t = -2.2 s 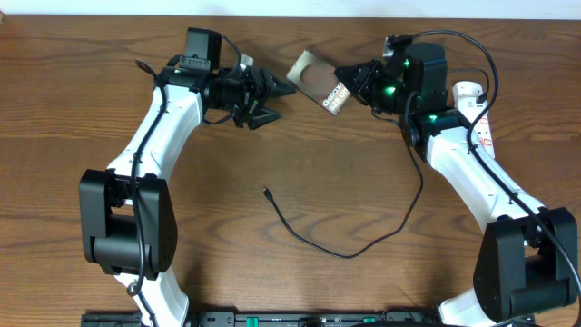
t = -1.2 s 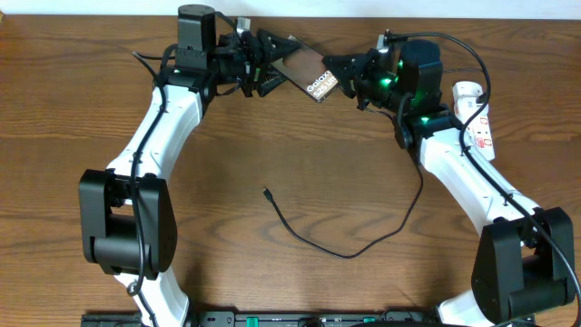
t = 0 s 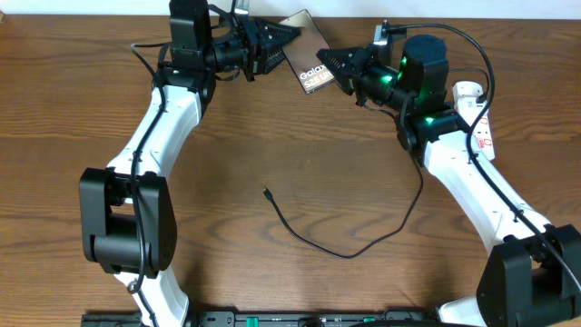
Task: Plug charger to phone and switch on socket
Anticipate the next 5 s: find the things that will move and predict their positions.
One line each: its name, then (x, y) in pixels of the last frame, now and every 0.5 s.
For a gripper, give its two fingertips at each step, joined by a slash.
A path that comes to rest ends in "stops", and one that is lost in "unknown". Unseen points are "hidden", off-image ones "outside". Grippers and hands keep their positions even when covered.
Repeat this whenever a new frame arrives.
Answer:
Galaxy smartphone: (307, 52) (306, 50) (303, 52) (300, 50) (301, 51) (303, 54) (305, 58) (304, 61) (303, 64) stops
robot's left gripper: (296, 42)/(298, 33) (299, 40)/(301, 31) (301, 46)/(302, 39) (299, 38)/(300, 33) (298, 32)/(298, 30) (302, 37)/(303, 36) (300, 41)/(300, 40) (298, 47)/(299, 46) (303, 55)/(304, 51) (317, 63)/(317, 62) (319, 65)/(319, 64)
robot's right gripper: (319, 59)/(319, 59) (315, 63)/(315, 63) (310, 69)/(310, 69) (306, 67)/(306, 67) (299, 69)/(299, 69) (301, 76)/(309, 84) (301, 79)/(304, 80) (300, 85)/(301, 85) (301, 86)/(302, 86) stops

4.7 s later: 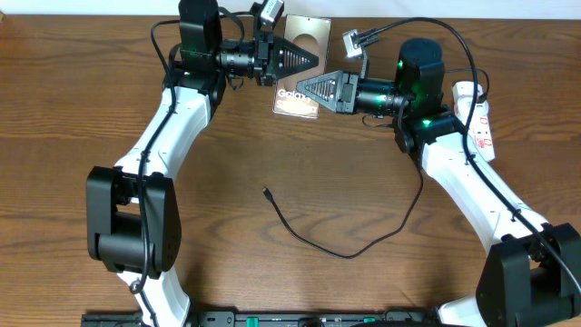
Galaxy smartphone: (302, 67) (300, 67) (283, 56) (239, 51) (228, 50) stops
robot's left gripper: (317, 63)/(317, 62) (317, 65)/(317, 64) (294, 50)/(294, 49) (242, 43)/(242, 42) (237, 43)/(237, 41) stops
robot's right gripper: (300, 87)/(301, 88) (306, 90)/(310, 91) (329, 98)/(339, 102) (293, 140)/(309, 139) (275, 173)/(289, 169) (267, 189)/(279, 185) (257, 202)/(270, 194) (257, 208)/(269, 200) (259, 207)/(268, 201) (270, 198)/(276, 195) (275, 195)/(275, 195)

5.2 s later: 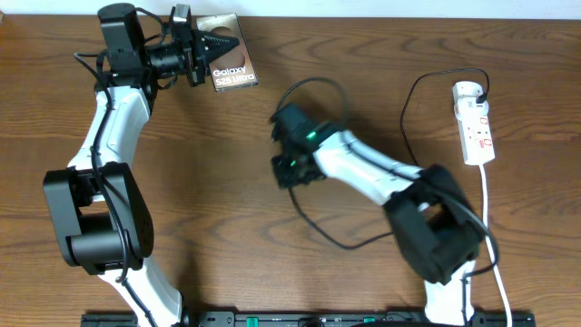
Galaxy smartphone: (227, 53) (238, 55) (248, 59) (253, 55) (260, 55) (271, 57) (272, 58) (274, 58) (276, 58) (271, 56) (271, 58)
black charger cable: (423, 186) (425, 188) (426, 187) (414, 177) (408, 174) stops
robot's left gripper: (236, 45)/(236, 44) (249, 49)/(249, 48) (258, 52)/(258, 51) (263, 47)/(263, 46) (269, 47)/(270, 46) (280, 50)/(280, 49) (281, 50)/(282, 49) (284, 51)/(285, 50) (285, 51)/(285, 50) (280, 49)/(280, 48) (280, 55)/(280, 54)
robot's right gripper: (283, 181)/(283, 181) (304, 153)/(304, 153) (301, 147)/(301, 147) (294, 128)/(294, 128) (294, 124)/(294, 124) (291, 122)/(291, 122) stops

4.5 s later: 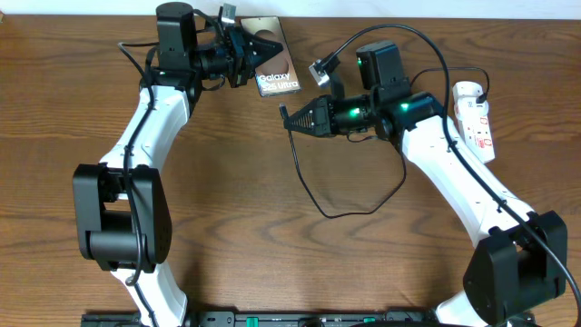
Galaxy smartphone: (271, 56) (271, 58) (271, 61) (274, 62) (276, 64) (276, 64) (276, 63) (277, 63) (277, 61) (279, 62) (275, 89)
robot's left gripper: (280, 49)/(280, 48) (280, 55)/(280, 54) (280, 55)/(280, 54) (283, 56)/(283, 55) (286, 57)/(286, 56) (286, 57)/(286, 56) (286, 57)/(286, 56) (287, 57)/(288, 56) (287, 57)/(288, 56) (291, 61)/(291, 60) (285, 91)/(285, 90)
robot's right gripper: (287, 124)/(287, 124) (289, 120)/(289, 120) (290, 122)/(290, 122) (290, 122)/(290, 122) (290, 122)/(290, 122) (291, 122)/(291, 122) (291, 120)/(291, 120) (290, 118)/(290, 118) (291, 115)/(291, 115) (288, 113)/(297, 115) (312, 109)/(327, 114)

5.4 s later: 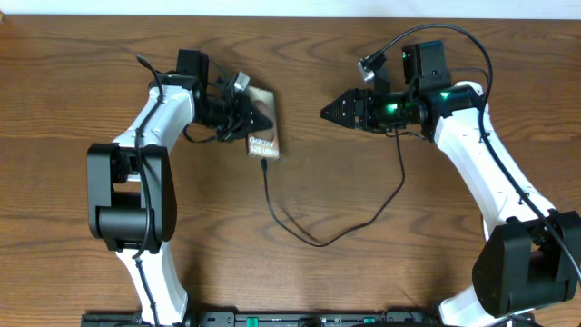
Galaxy smartphone: (261, 123) (248, 134) (249, 139) (248, 140) (258, 141) stops
robot's left gripper: (269, 127)/(269, 127) (254, 139)/(255, 138) (255, 145)/(256, 145) (253, 146)/(255, 145) (245, 145)/(256, 143) (232, 140)/(248, 138) (195, 97)/(222, 97) (174, 98)/(213, 99) (167, 101)/(218, 102) stops
robot's right gripper: (323, 114)/(341, 119) (318, 119)/(338, 122) (317, 120)/(338, 123) (318, 121)/(339, 123) (318, 121)/(339, 124) (319, 121)/(339, 124) (338, 119)/(367, 123) (385, 117)/(426, 121) (407, 130)/(454, 135) (411, 130)/(460, 135) (413, 129)/(463, 135)

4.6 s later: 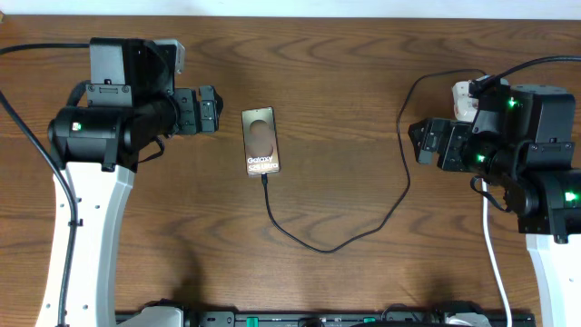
robot's right gripper: (412, 130)/(461, 135) (415, 129)/(465, 135) (422, 125)/(474, 132) (424, 117)/(476, 124) (472, 114)/(520, 127) (502, 121)/(545, 141) (500, 118)/(544, 138) (500, 115)/(545, 135) (489, 123)/(527, 143) (484, 125)/(520, 144) (486, 123)/(523, 139)

